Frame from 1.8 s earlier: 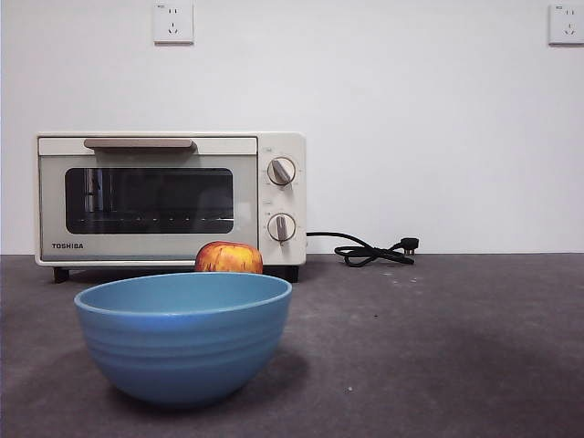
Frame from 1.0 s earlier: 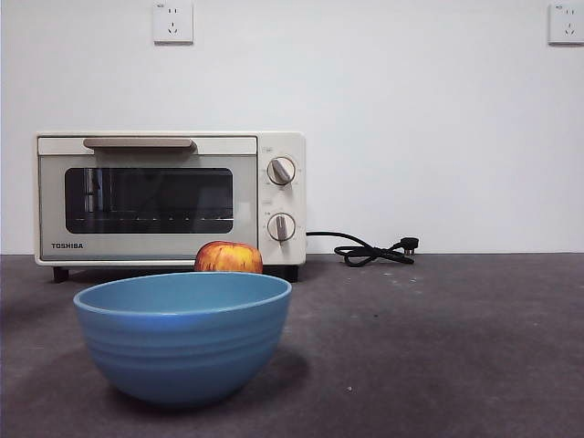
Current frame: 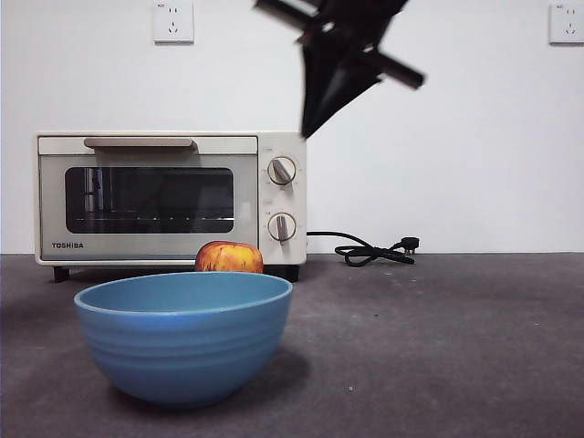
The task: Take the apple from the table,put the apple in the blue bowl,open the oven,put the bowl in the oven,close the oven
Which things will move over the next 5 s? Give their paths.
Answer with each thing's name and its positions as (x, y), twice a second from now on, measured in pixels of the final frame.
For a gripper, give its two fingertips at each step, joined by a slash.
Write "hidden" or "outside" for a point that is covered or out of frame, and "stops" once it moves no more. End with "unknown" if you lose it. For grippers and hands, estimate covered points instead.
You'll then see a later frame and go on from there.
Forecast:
red-yellow apple: (229, 272) (229, 272) (229, 272) (236, 272) (242, 204) (233, 139) (212, 176) (196, 267) (192, 314) (186, 324) (189, 324)
right gripper: (302, 136)/(306, 139) (228, 203)/(281, 211) (183, 249)/(267, 257) (196, 263)/(273, 267) (203, 220)/(279, 215) (178, 166)/(282, 156) (143, 204)/(269, 196) (126, 292)/(253, 281) (120, 326)/(247, 315) (116, 308)/(252, 299) (249, 146)/(303, 149)

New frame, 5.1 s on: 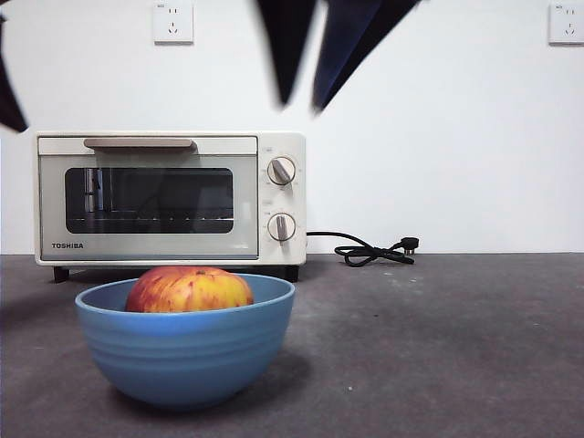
oven door with glass window: (148, 198) (148, 198) (148, 198) (145, 199) (137, 203) (130, 215) (123, 237) (119, 262) (119, 268) stops
left gripper: (21, 131)/(27, 128) (109, 95)/(114, 91) (130, 137)/(135, 135) (125, 142)/(131, 140) (110, 157)/(117, 154) (91, 190)/(98, 187) (72, 236)/(79, 232) (62, 265)/(69, 261) (52, 230)/(59, 226) outside outside
right gripper: (284, 106)/(316, 112) (537, 91)/(545, 96) outside outside outside outside outside outside (465, 70)/(469, 79) (367, 131)/(377, 142) (274, 224)/(321, 240)

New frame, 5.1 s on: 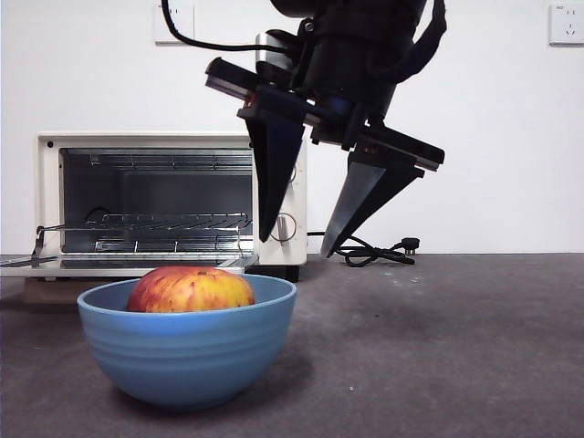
red-yellow apple: (190, 324) (190, 324) (185, 311) (149, 169) (173, 161) (181, 163) (190, 184) (197, 189) (200, 190) (189, 194) (185, 195)
blue bowl: (186, 341) (186, 341) (179, 331) (147, 181) (170, 169) (176, 169) (183, 189) (190, 194) (193, 195) (186, 201) (183, 203)
right gripper: (264, 242)/(323, 258) (260, 302)/(317, 311) (266, 297)/(273, 300) (219, 169)/(224, 172) (224, 162)/(229, 166) (222, 165)/(227, 169) (226, 187)/(231, 191) (233, 190)/(236, 194) (235, 190)/(239, 193) (221, 186)/(241, 194) (222, 181)/(249, 189)

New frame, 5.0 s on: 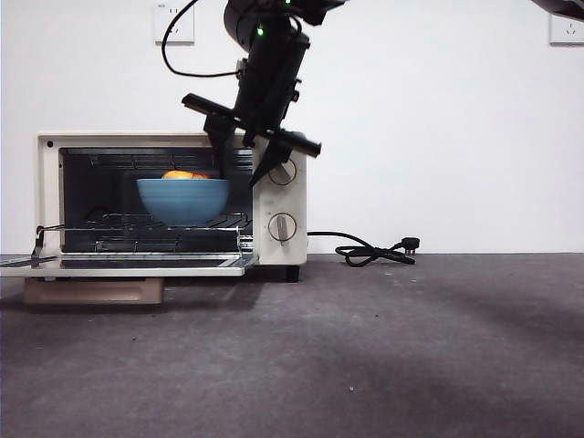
red-yellow apple: (185, 195) (185, 195) (185, 195) (185, 195) (185, 195) (185, 195) (185, 195) (185, 195) (185, 195) (191, 183) hidden
blue bowl: (183, 203) (183, 203) (183, 203) (183, 203) (183, 203) (183, 203) (183, 203) (183, 203) (183, 203) (190, 189) (192, 190)
oven door with glass window: (119, 268) (119, 268) (119, 268) (119, 268) (119, 268) (119, 268) (119, 268) (119, 268) (119, 268) (126, 229) (134, 208)
left gripper: outside outside outside outside outside outside outside outside outside (1, 243)/(1, 246) (29, 200)/(29, 203)
right gripper: (223, 181)/(249, 189) (237, 124)/(264, 132) (244, 67)/(270, 76) outside outside outside outside outside outside outside outside

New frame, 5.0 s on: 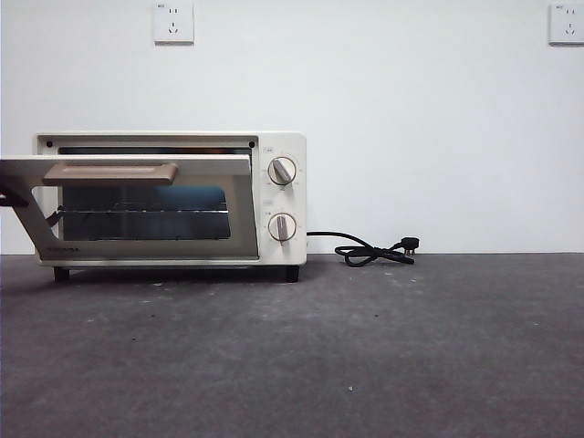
oven door with glass window: (133, 208) (148, 198) stops
left gripper: (28, 203)/(28, 205) (44, 143)/(44, 147) (56, 47)/(56, 50) outside outside outside outside outside outside outside outside

